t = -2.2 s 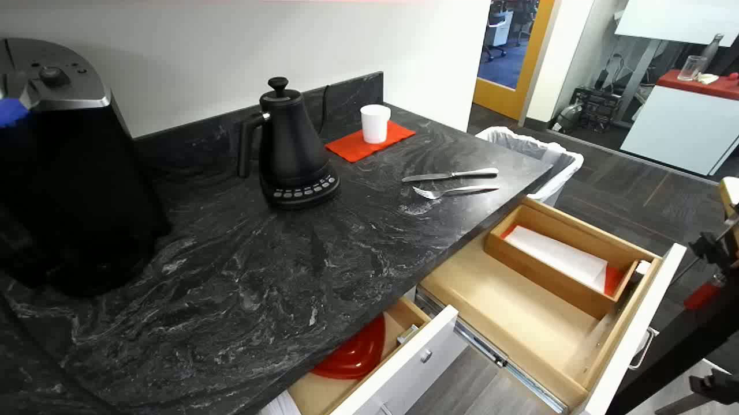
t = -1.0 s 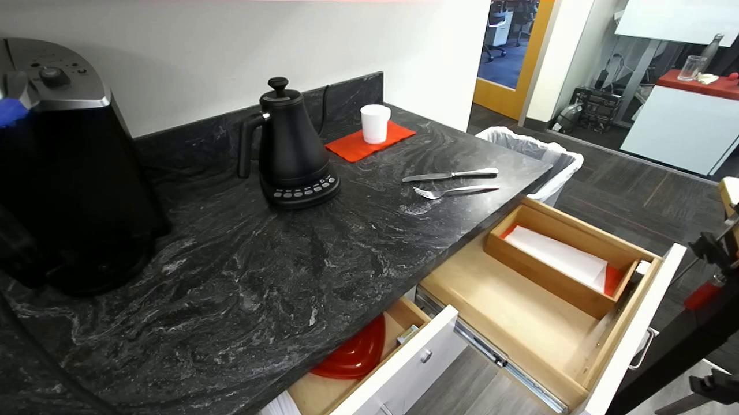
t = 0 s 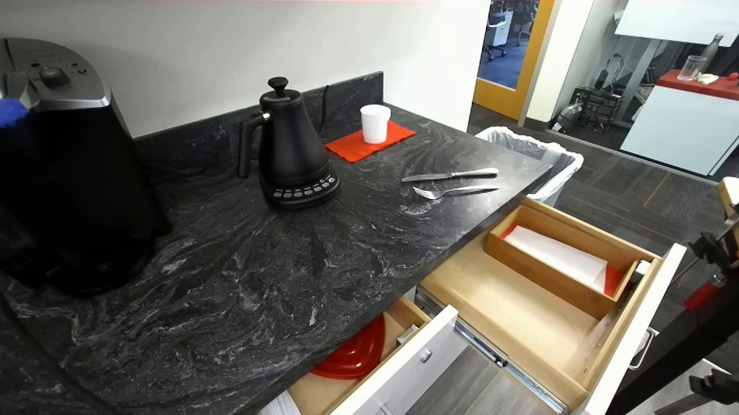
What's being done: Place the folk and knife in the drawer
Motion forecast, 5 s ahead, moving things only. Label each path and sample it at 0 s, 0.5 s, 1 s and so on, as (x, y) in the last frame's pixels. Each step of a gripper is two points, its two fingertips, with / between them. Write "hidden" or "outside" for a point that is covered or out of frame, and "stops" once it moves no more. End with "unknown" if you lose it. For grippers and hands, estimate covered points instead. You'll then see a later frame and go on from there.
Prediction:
gripper: outside outside outside (499, 30)/(498, 49) (481, 51)/(488, 69) (485, 96)/(493, 117) (508, 128)/(519, 152) (558, 149)/(579, 176) (559, 148)/(580, 174) (541, 157)/(556, 183) (480, 176)/(485, 199)

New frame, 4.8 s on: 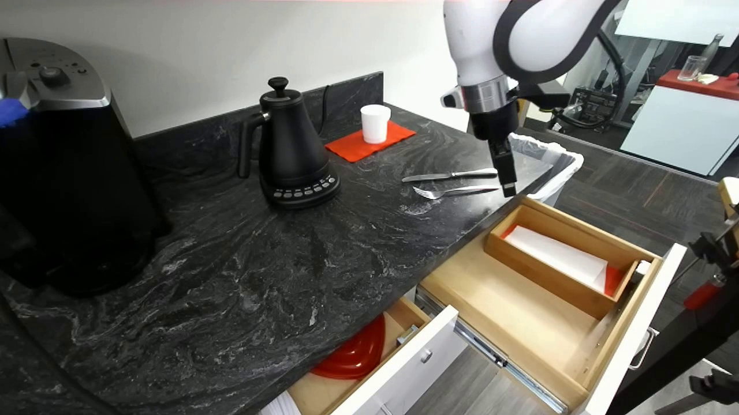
silver fork: (454, 191) (454, 191) (454, 191) (454, 191) (454, 190) (456, 188) (470, 188) (486, 183) (513, 207) (560, 219) (603, 221)
gripper: (501, 171)/(508, 194) (469, 177)/(472, 201) (458, 179)/(461, 202) (453, 181)/(457, 204) (456, 182)/(460, 198) (466, 187)/(467, 191) (480, 189)/(481, 192) (498, 184)/(499, 186) (521, 211)/(521, 213) (550, 217)/(549, 219) (612, 224)/(611, 226)

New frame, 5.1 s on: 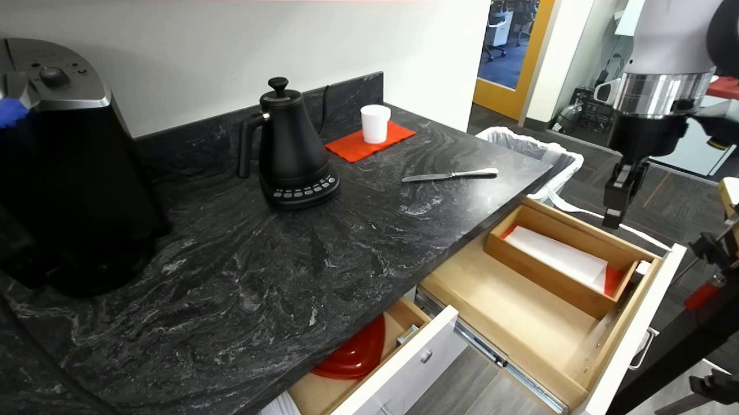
silver fork: (607, 220) (610, 218) (595, 222) (566, 236) (553, 261) hidden hidden hidden hidden hidden hidden
gripper: (611, 222)/(610, 224) (613, 218)/(611, 220) (601, 226)/(599, 228) (576, 231)/(574, 233) (581, 234)/(576, 242) (581, 225)/(571, 245) (556, 192)/(546, 220) (530, 159)/(526, 190) (506, 156)/(504, 186) (483, 143)/(486, 168) (464, 139)/(475, 158)

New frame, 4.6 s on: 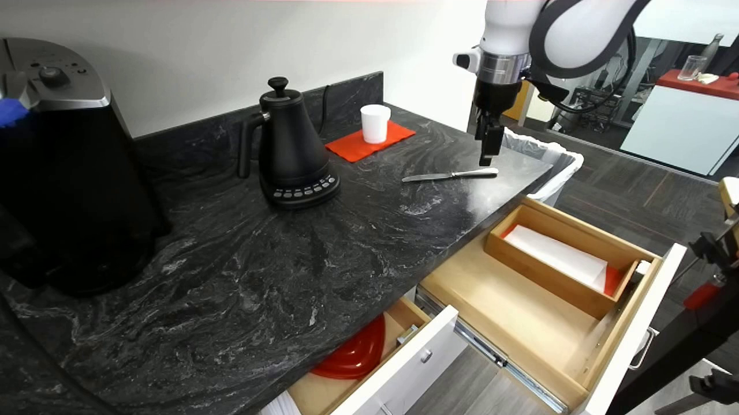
silver table knife: (450, 175) (450, 175) (450, 175) (450, 175) (450, 174) (449, 173) (449, 170) (458, 165) (497, 173) (535, 181) (563, 186)
gripper: (479, 140)/(484, 164) (460, 142)/(472, 161) (451, 158)/(465, 174) (450, 162)/(463, 178) (450, 168)/(460, 179) (453, 172)/(456, 175) (453, 172)/(455, 174) (458, 160)/(459, 162) (480, 159)/(481, 162) (526, 181)/(526, 184) (596, 182)/(597, 186)

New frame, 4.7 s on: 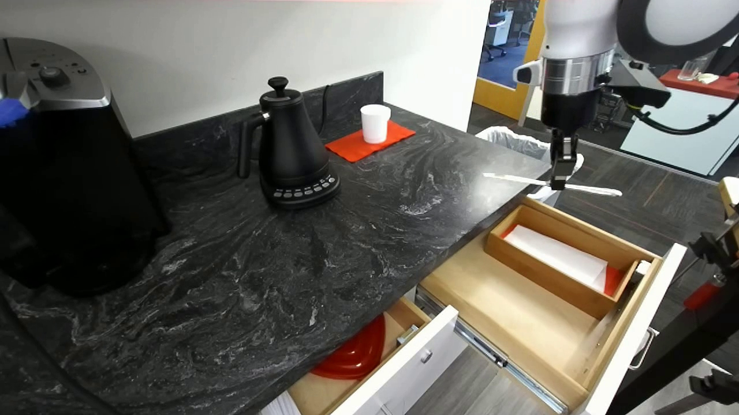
silver table knife: (553, 184) (572, 188) (591, 192) (586, 196) (565, 199) (555, 203) (585, 211) (602, 215) (575, 235) (557, 250) (559, 253)
gripper: (556, 184)/(556, 187) (618, 180)/(619, 184) (619, 186)/(618, 190) (558, 201)/(556, 203) (544, 201)/(543, 204) (559, 203)/(557, 206) (587, 208)/(586, 211) (610, 216)/(609, 220) (597, 209)/(596, 212) (589, 197)/(583, 209) (595, 191)/(586, 211)

